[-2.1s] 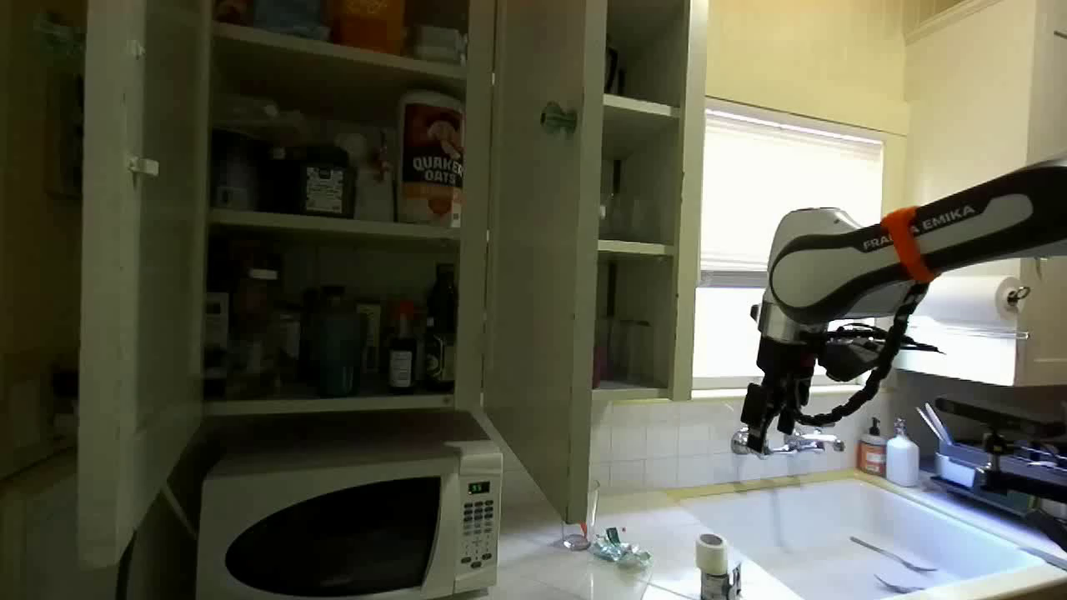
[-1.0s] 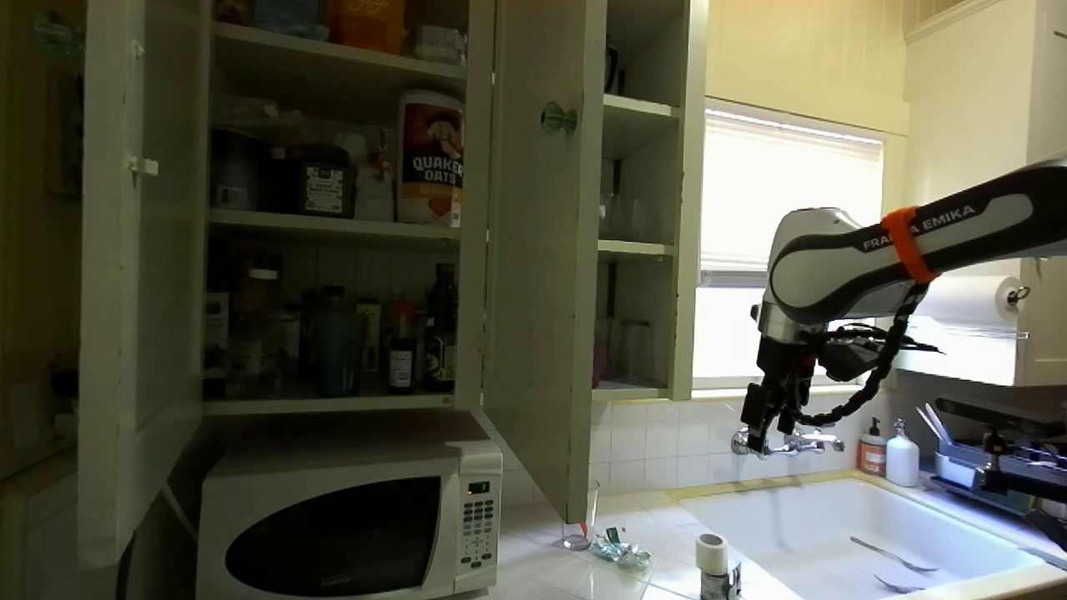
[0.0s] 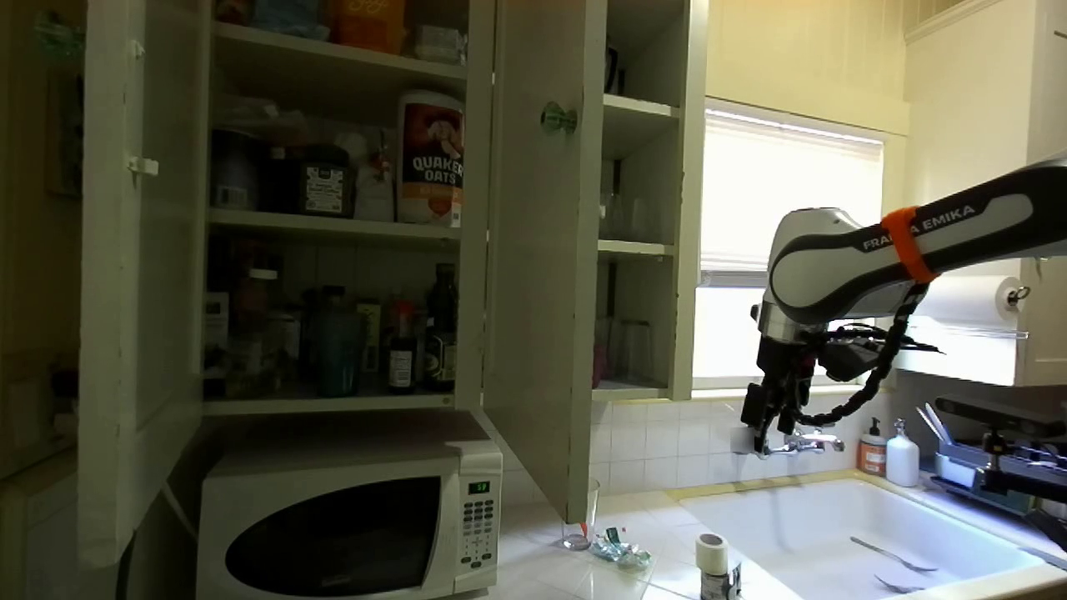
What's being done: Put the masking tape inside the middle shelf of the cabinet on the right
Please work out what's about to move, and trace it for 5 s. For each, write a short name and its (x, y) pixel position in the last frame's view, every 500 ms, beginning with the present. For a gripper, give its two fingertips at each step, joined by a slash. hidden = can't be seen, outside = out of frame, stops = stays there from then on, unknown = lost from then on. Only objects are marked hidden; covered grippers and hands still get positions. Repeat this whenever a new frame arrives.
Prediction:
gripper: (784, 432)/(757, 449) (784, 432)/(757, 449) (784, 432)/(757, 449) (784, 432)/(757, 449) (782, 432)/(751, 447) (746, 449)/(699, 451) (759, 490)/(716, 495) (763, 504)/(721, 507) (751, 508)/(716, 524) (737, 529)/(705, 546) (720, 527)/(691, 544)

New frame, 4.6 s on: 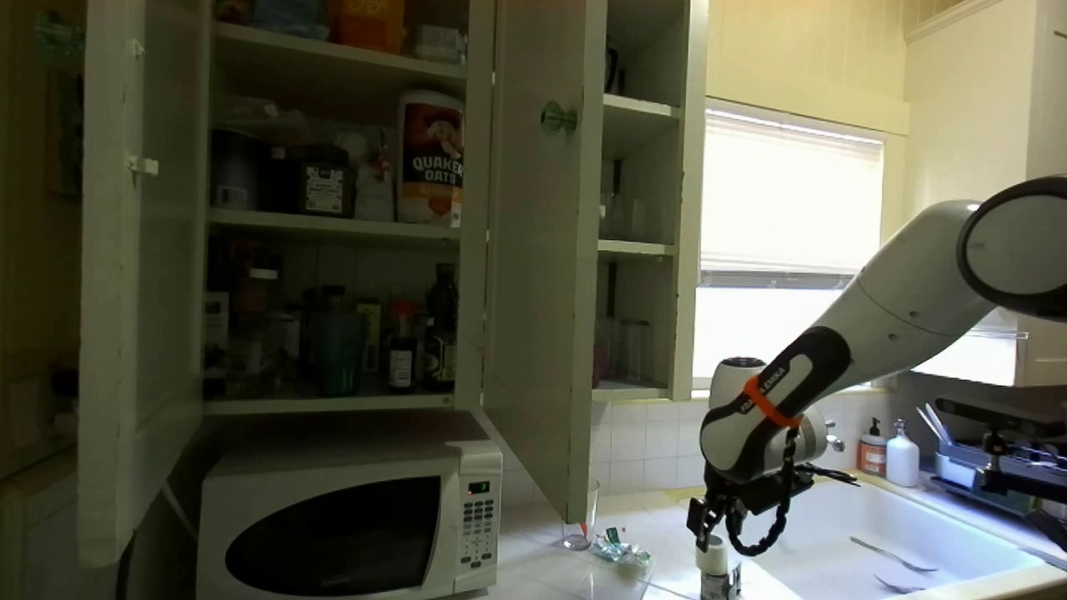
gripper: (733, 530)/(703, 547) (716, 525)/(687, 543) (700, 527)/(673, 544) (699, 528)/(671, 547) (700, 533)/(672, 552) (704, 537)/(676, 555) (714, 535)/(685, 554) (721, 537)/(690, 556) (722, 543)/(693, 561) (712, 551)/(702, 557) (710, 554)/(705, 557)

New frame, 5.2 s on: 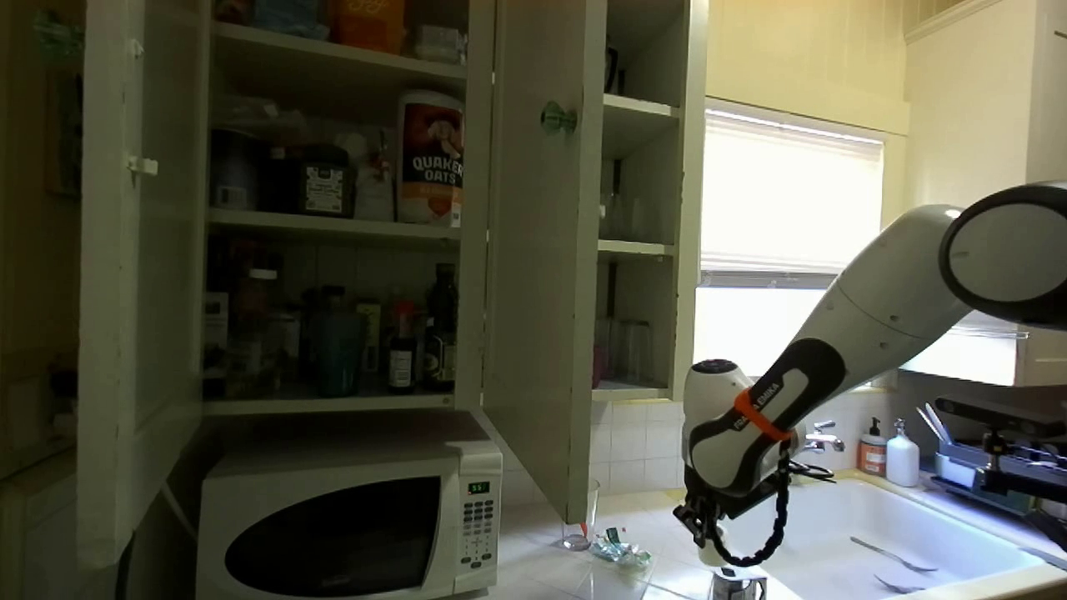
white masking tape roll: (710, 547) (677, 471) (659, 410) (659, 384) (651, 354) (637, 306) (623, 257) (616, 206) (617, 152) (619, 168) (616, 194)
gripper: (705, 540)/(700, 543) (661, 473)/(656, 477) (659, 398)/(655, 403) (659, 389)/(655, 395) (641, 351)/(637, 357) (629, 317)/(624, 323) (621, 298)/(617, 305) (612, 195)/(606, 201) (609, 147)/(602, 151) (614, 173)/(607, 175) (607, 194)/(600, 197)

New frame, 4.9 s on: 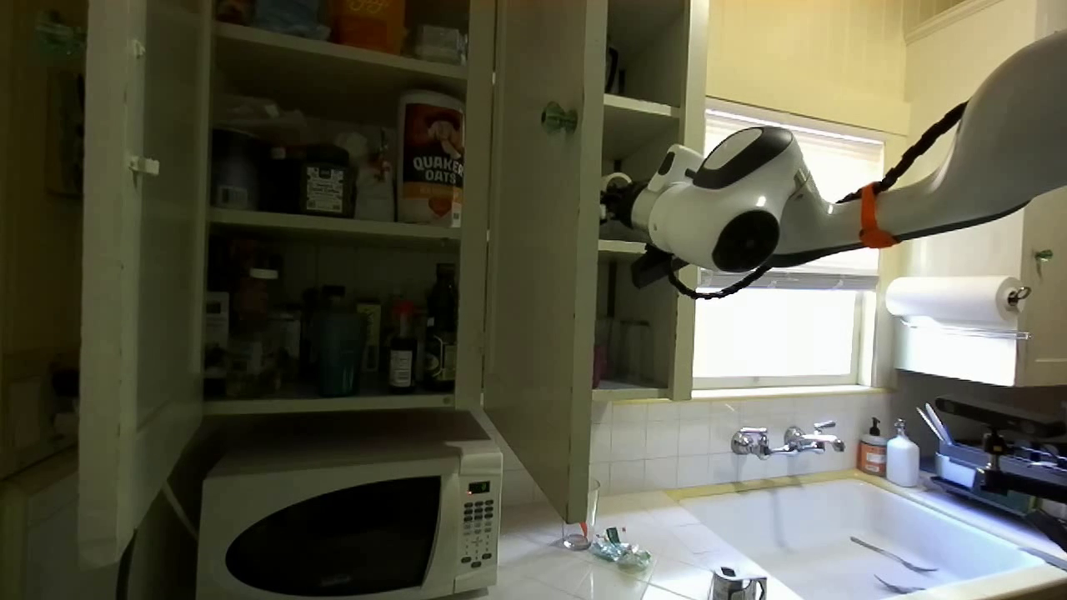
white masking tape roll: (615, 190) (620, 206) (620, 207) (620, 208) (614, 213) (607, 213) hidden hidden hidden hidden hidden
gripper: (607, 191)/(600, 194) (617, 206)/(611, 208) (621, 203)/(615, 205) (619, 205)/(613, 206) (609, 214)/(603, 216) (584, 218)/(578, 220) (569, 226)/(564, 228) (580, 220)/(557, 229) (581, 215)/(546, 229) (567, 219)/(544, 229) (568, 226)/(561, 229)

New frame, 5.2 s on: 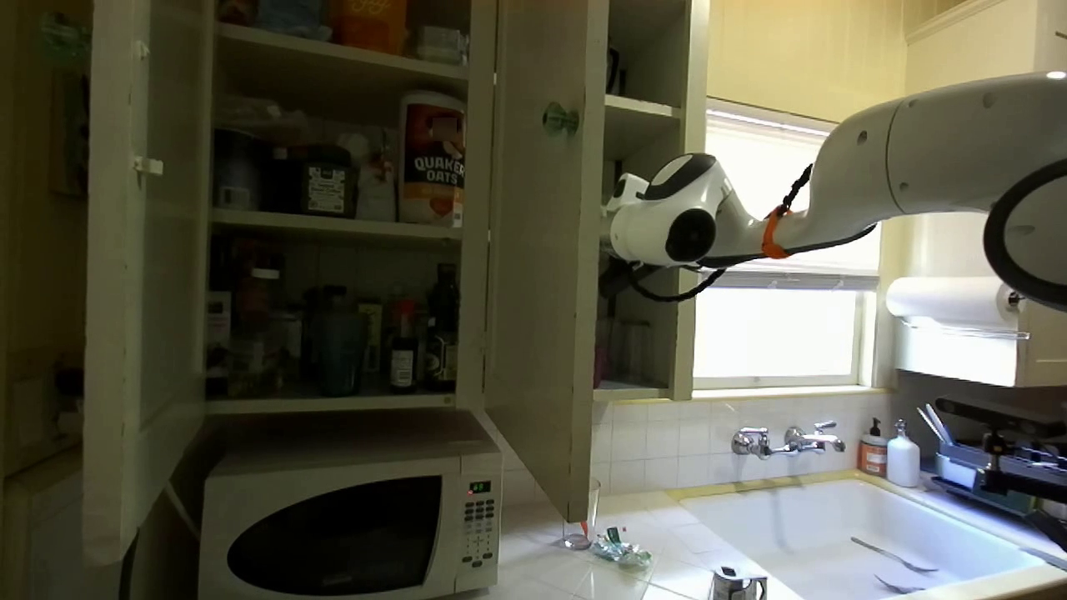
gripper: (571, 226)/(564, 229) (585, 227)/(578, 231) (590, 228)/(582, 231) (588, 222)/(580, 224) (568, 219)/(561, 220) (562, 219)/(552, 222) (575, 216)/(545, 223) stops

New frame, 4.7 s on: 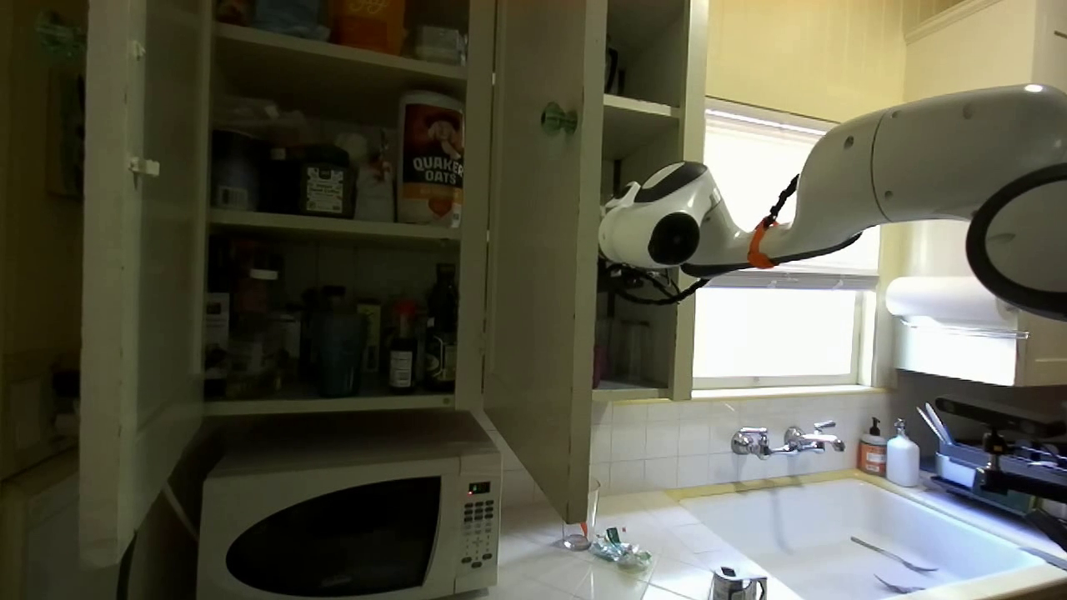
gripper: (585, 227)/(546, 229) (587, 221)/(547, 229) (590, 218)/(550, 229) (588, 233)/(558, 241) (591, 231)/(581, 234) (583, 210)/(575, 213) (578, 187)/(570, 191) (568, 193)/(560, 195) (569, 190)/(561, 192) (569, 191)/(561, 193) (577, 206)/(569, 208)

